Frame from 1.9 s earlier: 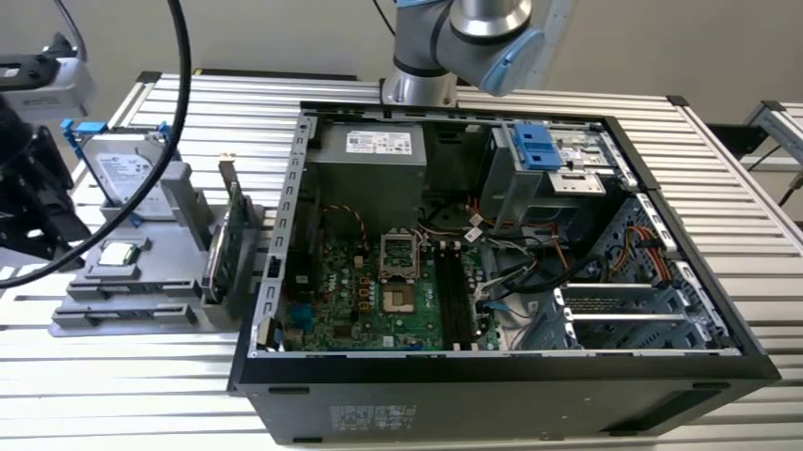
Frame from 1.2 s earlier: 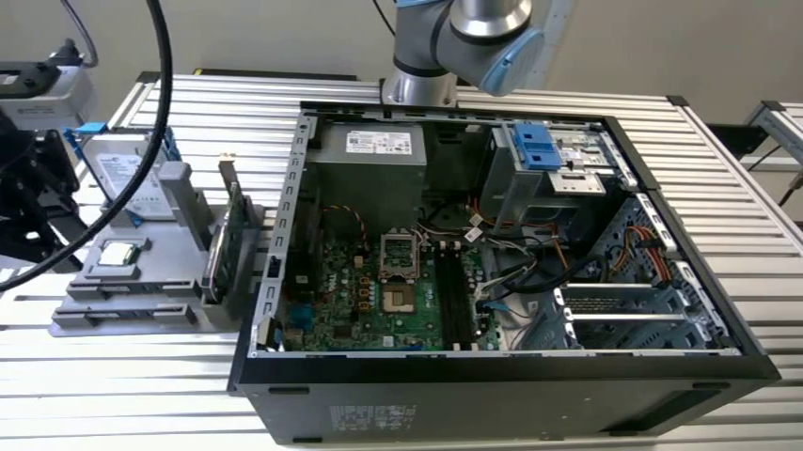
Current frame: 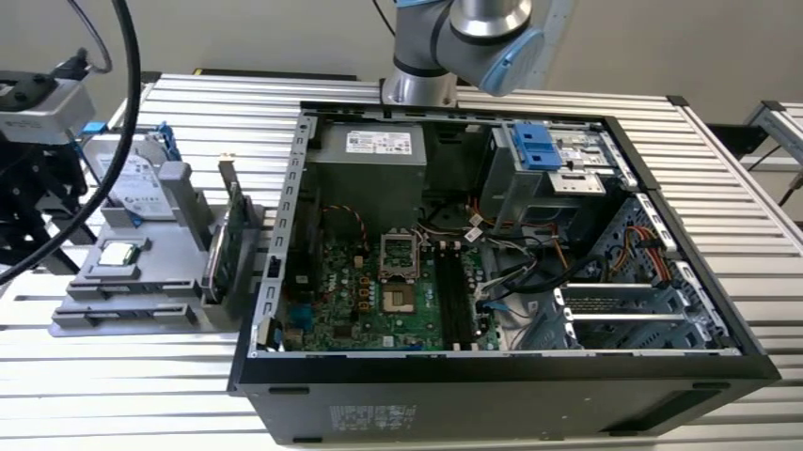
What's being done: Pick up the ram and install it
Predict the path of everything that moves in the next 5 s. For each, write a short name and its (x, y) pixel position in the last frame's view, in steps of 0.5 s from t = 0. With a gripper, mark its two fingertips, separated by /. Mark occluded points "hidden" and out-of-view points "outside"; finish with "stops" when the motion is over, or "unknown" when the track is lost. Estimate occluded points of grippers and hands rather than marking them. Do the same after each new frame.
gripper: (48, 292)/(92, 217) (46, 293)/(95, 219) (49, 294)/(95, 220) (54, 295)/(93, 221) (57, 297)/(94, 223) (57, 297)/(94, 223) (58, 298)/(95, 224) (60, 299)/(96, 226) (61, 301)/(97, 227) stops

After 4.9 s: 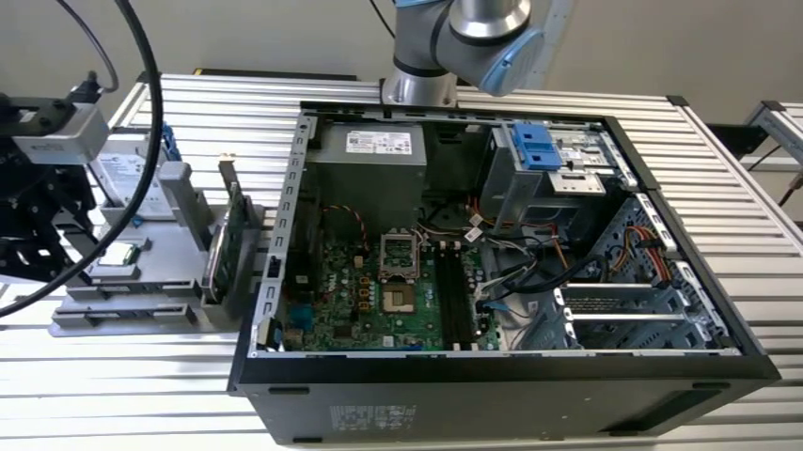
gripper: (64, 304)/(100, 231) (67, 307)/(102, 234) (69, 309)/(103, 236) (70, 311)/(105, 238) (72, 313)/(106, 241) (74, 315)/(107, 243) (76, 317)/(109, 245) stops

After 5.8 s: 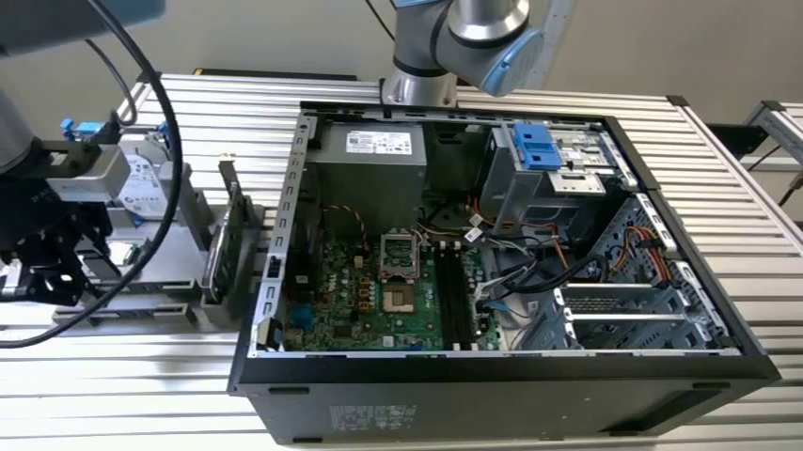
gripper: (83, 324)/(115, 254) (86, 327)/(117, 257) (89, 328)/(119, 259) (91, 330)/(121, 260) (92, 330)/(121, 260) (93, 331)/(122, 262) (94, 332)/(123, 263) (96, 334)/(124, 265) stops

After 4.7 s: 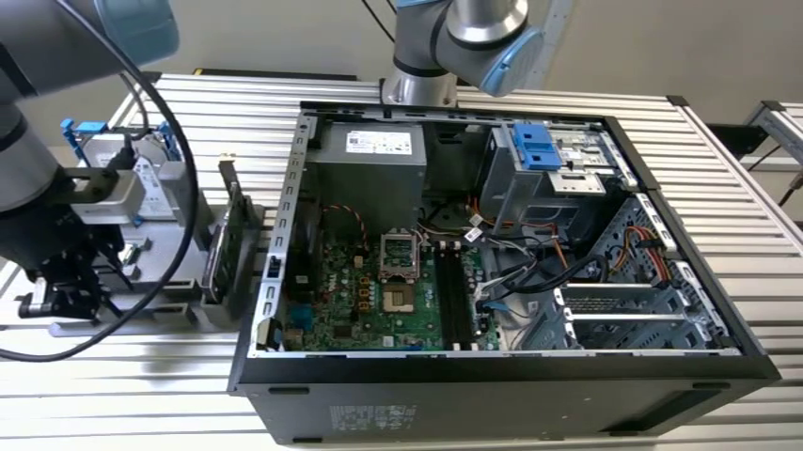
gripper: (100, 336)/(127, 268) (102, 337)/(127, 269) (106, 339)/(130, 271) (108, 341)/(132, 274) (110, 343)/(133, 277) (112, 345)/(135, 279) (113, 347)/(136, 281) (114, 347)/(136, 281) (114, 347)/(136, 281) (114, 347)/(136, 281) (130, 318)/(130, 318)

